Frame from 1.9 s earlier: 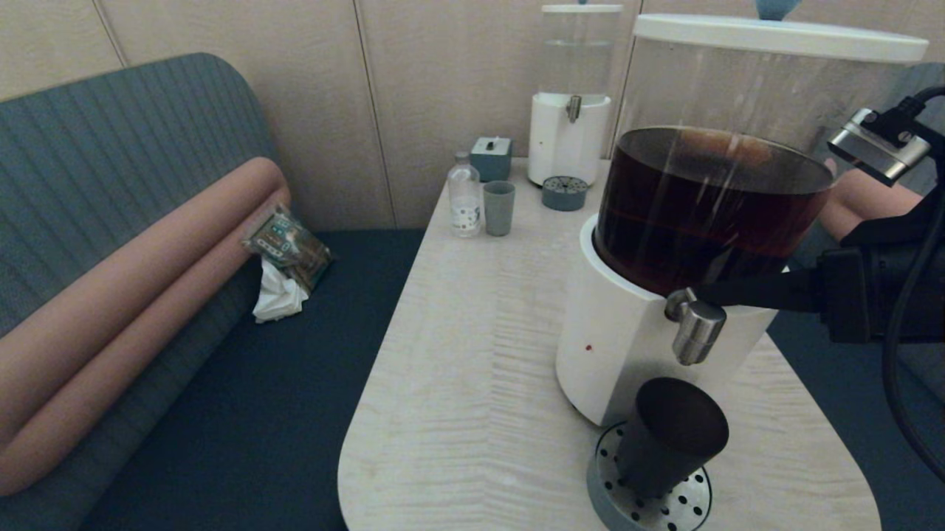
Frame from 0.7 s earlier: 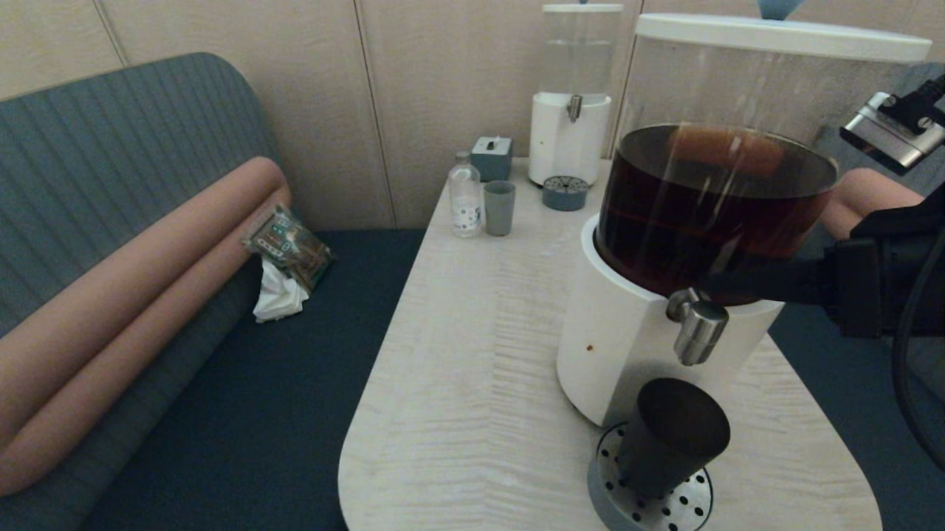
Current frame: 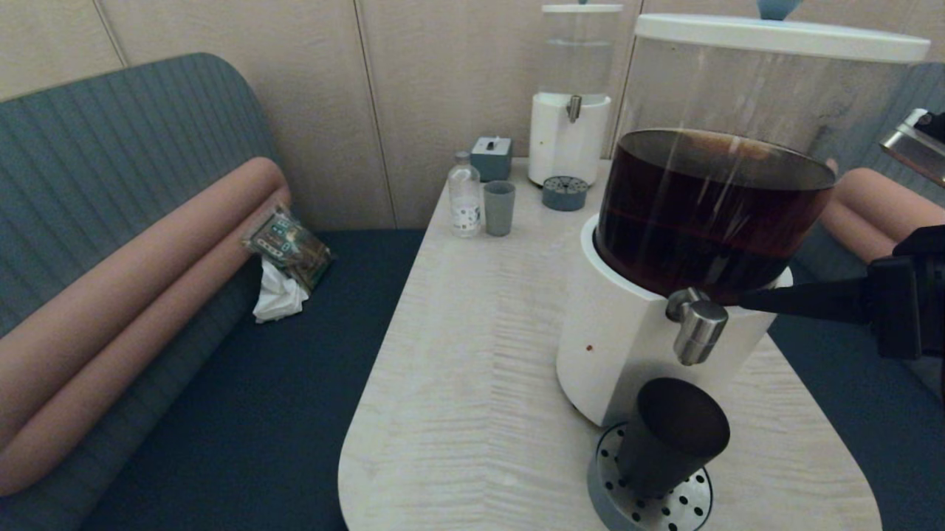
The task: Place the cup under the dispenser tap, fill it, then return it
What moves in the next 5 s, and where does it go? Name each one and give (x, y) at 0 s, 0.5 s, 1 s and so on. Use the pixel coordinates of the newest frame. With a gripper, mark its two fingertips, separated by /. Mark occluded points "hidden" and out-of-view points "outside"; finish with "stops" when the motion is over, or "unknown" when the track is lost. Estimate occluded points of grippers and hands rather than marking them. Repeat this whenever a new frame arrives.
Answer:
metal tap handle: (700, 330) (695, 326) (690, 321) (685, 316) (684, 321) stops
robot's right gripper: (746, 289)/(746, 289) (731, 293)/(732, 293) (700, 290)/(701, 290) (684, 289)/(685, 289) (685, 299)/(686, 299) (694, 305)/(694, 304) (714, 291)/(715, 291) (722, 289)/(723, 289) (704, 282)/(705, 281) (685, 280)/(686, 280) (675, 279)/(676, 278)

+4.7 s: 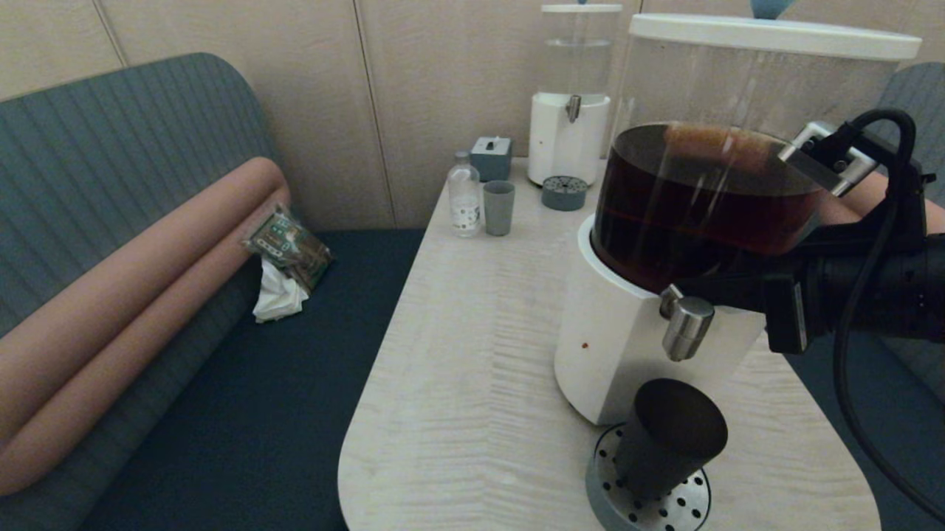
robot's right gripper: (680, 280)/(681, 279) (673, 280)/(674, 279) (667, 279)/(668, 278) (666, 280)/(667, 279) (674, 266)/(675, 265) (692, 253)/(693, 253) (741, 245)/(742, 244) (797, 259)/(799, 258) (862, 282)/(864, 282) outside outside

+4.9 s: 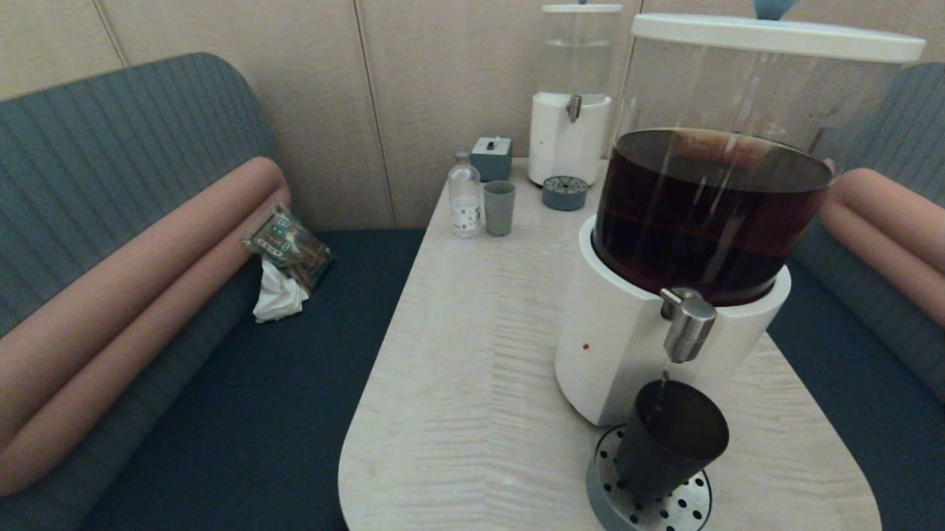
robot's left gripper: outside outside outside outside outside outside outside outside outside outside (100, 300)/(102, 301)

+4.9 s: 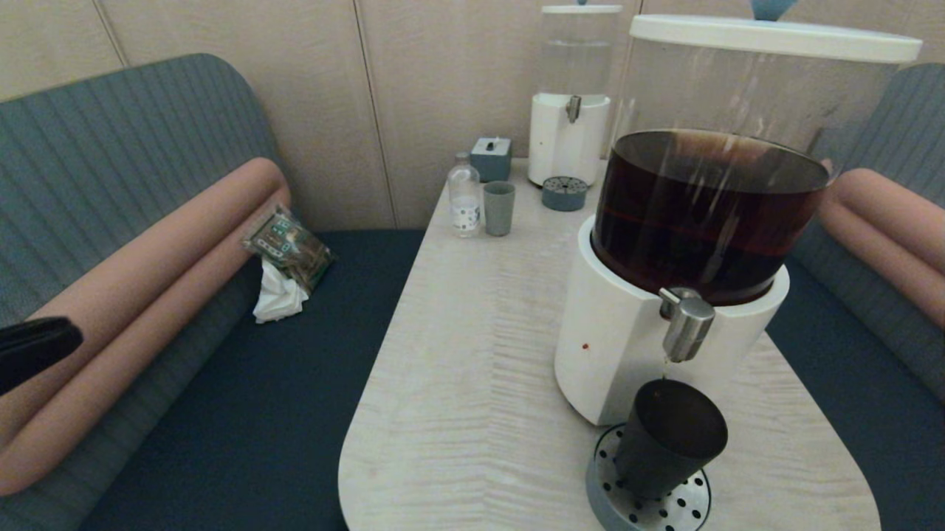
robot's left gripper: (69, 322)/(71, 324) (271, 237)/(272, 238) (414, 260)/(415, 261) (472, 274)/(472, 276) (569, 277)/(570, 279) (605, 291)/(606, 292) (639, 295)/(640, 296) (655, 301)/(656, 303) (668, 310)/(669, 312) (678, 300)/(679, 302) (710, 283)/(711, 285)

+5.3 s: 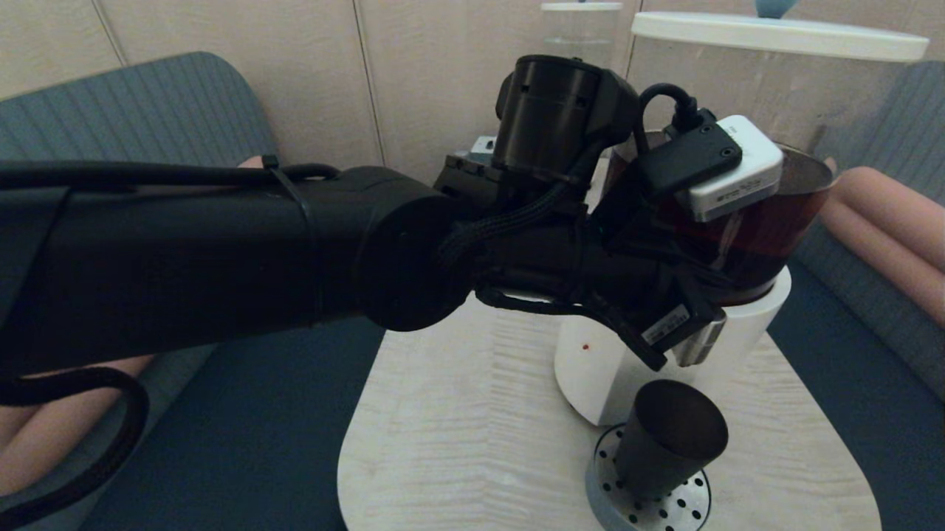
robot's left gripper: (721, 285)/(722, 287) (712, 282)/(713, 284) (681, 258)/(682, 260) (628, 190)/(631, 190) (502, 337)/(504, 338) (490, 341)/(491, 343) (497, 379)/(526, 426) (534, 390)/(580, 467) (575, 395)/(629, 480) (598, 397)/(656, 483) (607, 393)/(665, 476)

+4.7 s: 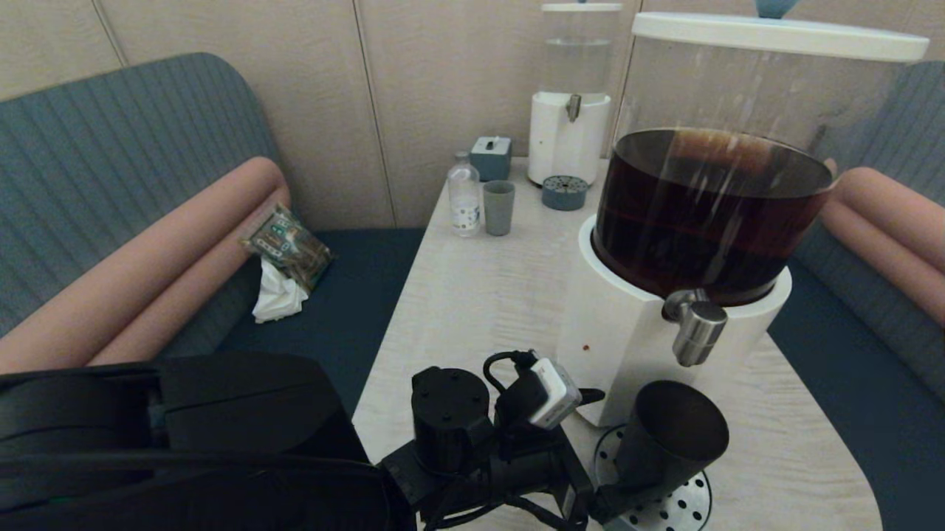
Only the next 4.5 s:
black cup: (670, 440) (672, 435) (672, 435) (672, 435) (671, 435) (664, 431) (660, 438) (641, 423) (595, 391) (521, 344)
robot's left gripper: (604, 393)/(662, 477) (612, 393)/(670, 476) (626, 395)/(686, 479) (632, 393)/(692, 476) (637, 392)/(698, 474) (648, 411)/(684, 462) (641, 418)/(677, 467) (626, 409)/(664, 458) (585, 380)/(625, 418) (516, 338)/(551, 366)

